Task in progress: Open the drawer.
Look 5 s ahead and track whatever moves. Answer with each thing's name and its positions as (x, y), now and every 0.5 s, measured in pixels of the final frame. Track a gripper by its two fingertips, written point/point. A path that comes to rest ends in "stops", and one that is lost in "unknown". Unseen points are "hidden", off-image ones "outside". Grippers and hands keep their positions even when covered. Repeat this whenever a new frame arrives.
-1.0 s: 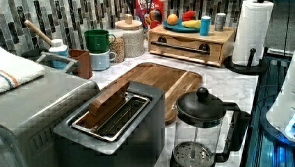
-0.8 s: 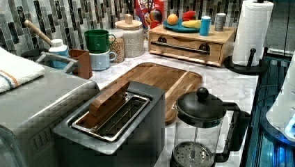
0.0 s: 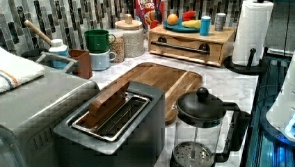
black robot gripper: (132, 13)/(158, 9) (138, 23)/(158, 18) (149, 32)/(160, 24) (155, 32)/(165, 24) (161, 32)/(171, 24) (164, 36)/(172, 27) (166, 40)/(173, 29) (170, 50)/(177, 40) (172, 55)/(179, 46) (171, 57)/(179, 47) (172, 58)/(180, 47)

